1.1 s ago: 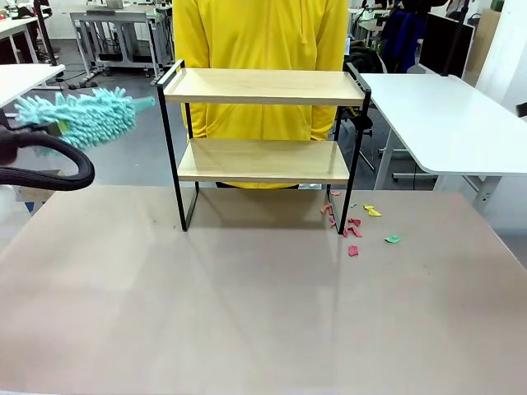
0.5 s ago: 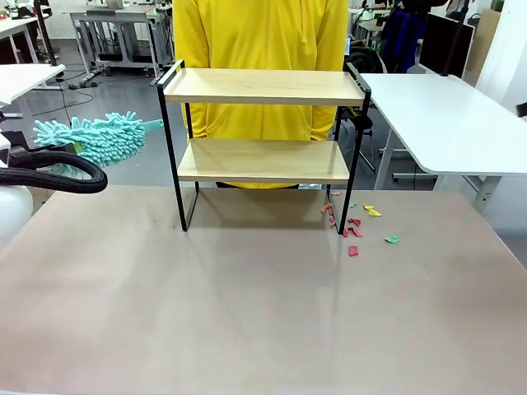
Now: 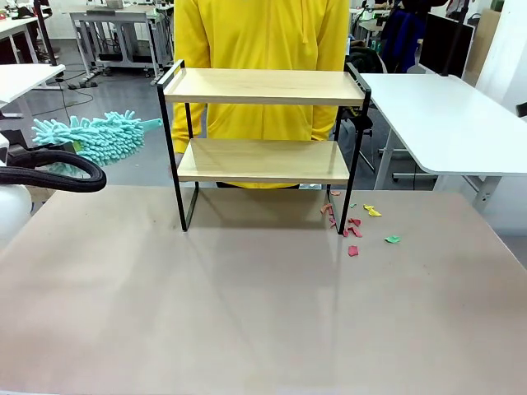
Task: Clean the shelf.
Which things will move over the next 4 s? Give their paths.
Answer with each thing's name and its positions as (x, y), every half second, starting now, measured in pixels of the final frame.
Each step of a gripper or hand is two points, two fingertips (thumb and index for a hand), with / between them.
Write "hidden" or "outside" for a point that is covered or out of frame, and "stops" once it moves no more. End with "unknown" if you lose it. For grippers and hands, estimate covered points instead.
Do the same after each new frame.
turquoise microfiber duster: (95, 141) (95, 138) (97, 138) (98, 138) (99, 138) (103, 139) (113, 145) (122, 151) (128, 155)
human hand: (178, 172)/(174, 180) (129, 111)/(142, 126) (133, 112)/(145, 127) (135, 113)/(148, 128) (136, 112)/(149, 128) (137, 113)/(149, 128) (135, 118)/(145, 129) (133, 123)/(141, 131) (132, 126)/(138, 132)
robot's left gripper: (78, 144)/(72, 145) (78, 144)/(72, 144) (78, 143)/(72, 143) (78, 142)/(72, 143) (82, 139)/(66, 141) (9, 81)/outside outside outside outside

